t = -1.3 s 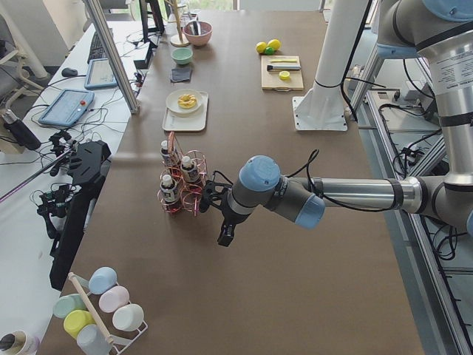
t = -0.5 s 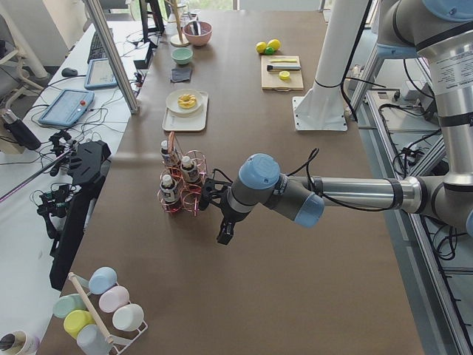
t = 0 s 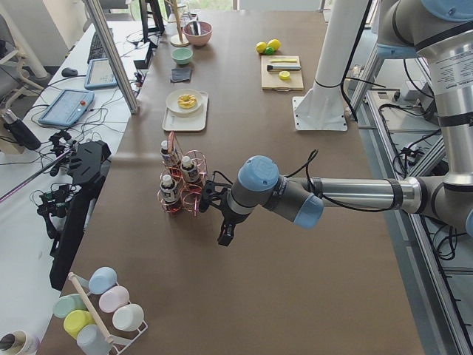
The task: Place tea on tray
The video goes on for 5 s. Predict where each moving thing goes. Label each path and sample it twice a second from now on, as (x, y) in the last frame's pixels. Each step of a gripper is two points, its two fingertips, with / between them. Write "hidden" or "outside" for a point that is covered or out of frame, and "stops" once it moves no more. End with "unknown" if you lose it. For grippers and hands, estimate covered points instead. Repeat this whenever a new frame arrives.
robot's left gripper: (221, 240)/(227, 215) (226, 237)/(232, 213) (234, 235)/(240, 209) (236, 238)/(241, 212) (236, 239)/(241, 213) (235, 238)/(240, 212) (218, 210)/(223, 185) (196, 180)/(202, 158) (194, 168)/(199, 149) (190, 166)/(195, 148) (186, 169)/(191, 152)

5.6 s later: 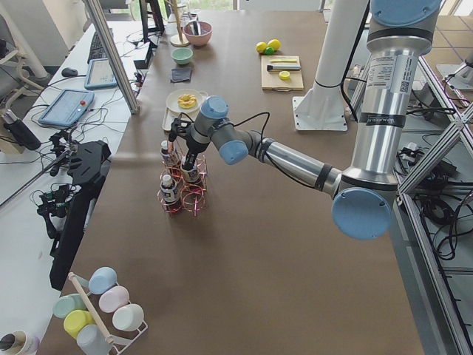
tea bottle with white cap: (191, 172) (191, 172) (191, 169) (191, 165) (191, 161) (207, 139) (223, 117) (235, 99) (240, 95) (244, 96) (247, 96)
robot's left gripper: (186, 169)/(190, 156) (186, 167)/(188, 159) (185, 162)/(187, 156) (182, 150)/(184, 143) (185, 150)/(187, 143) (207, 129)/(209, 122) (219, 101)/(222, 95) (230, 81)/(232, 76) (237, 76)/(239, 72) (242, 80)/(244, 76) (243, 83)/(244, 79)

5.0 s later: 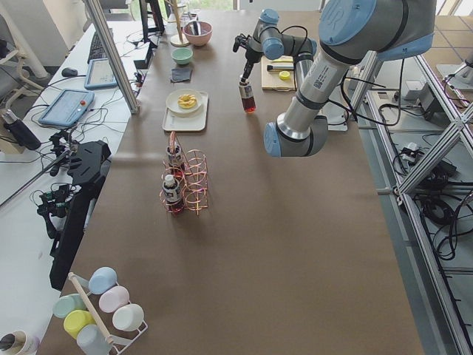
robot's left gripper: (243, 83)/(244, 79) (242, 84)/(243, 80) (241, 85)/(243, 78) (240, 81)/(243, 70) (229, 87)/(233, 75) (222, 111)/(228, 97) (219, 136)/(224, 120) (218, 146)/(223, 129) (219, 148)/(223, 131) stops
robot's right gripper: (252, 6)/(249, 2) (252, 6)/(249, 2) (252, 6)/(249, 2) (244, 4)/(241, 0) (236, 12)/(234, 9) (233, 34)/(233, 30) (238, 63)/(239, 58) (244, 81)/(245, 74) (245, 86)/(246, 79) stops

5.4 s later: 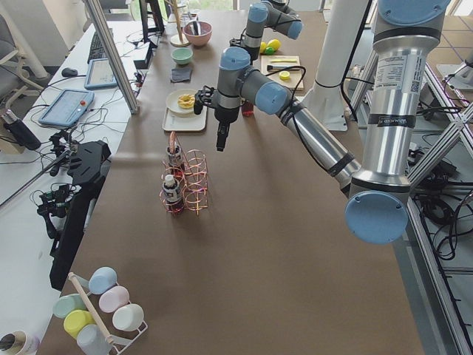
tea bottle with white cap: (248, 98) hidden hidden hidden (185, 107) (181, 108) stops
robot's left gripper: (220, 151)/(224, 133) (220, 149)/(222, 132) (221, 159)/(224, 140) (231, 197)/(235, 173) (233, 207)/(237, 181) (233, 209)/(237, 184) (233, 210)/(237, 185) (234, 214)/(236, 188) (234, 215)/(236, 189) (235, 217)/(237, 191) (241, 238)/(245, 210)
robot's right gripper: (246, 87)/(246, 82) (247, 87)/(247, 83) (236, 82)/(236, 78) (200, 87)/(201, 83) (179, 95)/(180, 91) (176, 97)/(178, 93) (176, 97)/(178, 88) (180, 78)/(182, 68) (189, 46)/(188, 39) (204, 19)/(202, 13) (223, 7)/(221, 2)

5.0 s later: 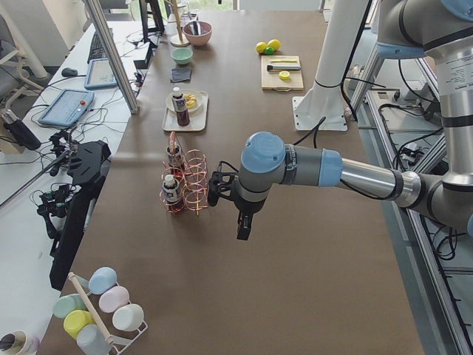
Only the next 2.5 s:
robot's left gripper: (241, 236)/(244, 209) (245, 254)/(247, 225) (240, 251)/(244, 223) (231, 246)/(236, 219) (227, 250)/(233, 223) (229, 258)/(234, 229)
robot's right gripper: (222, 8)/(219, 2) (235, 7)/(233, 1) (241, 4)/outside (241, 2)/outside (239, 2)/outside (237, 1)/outside

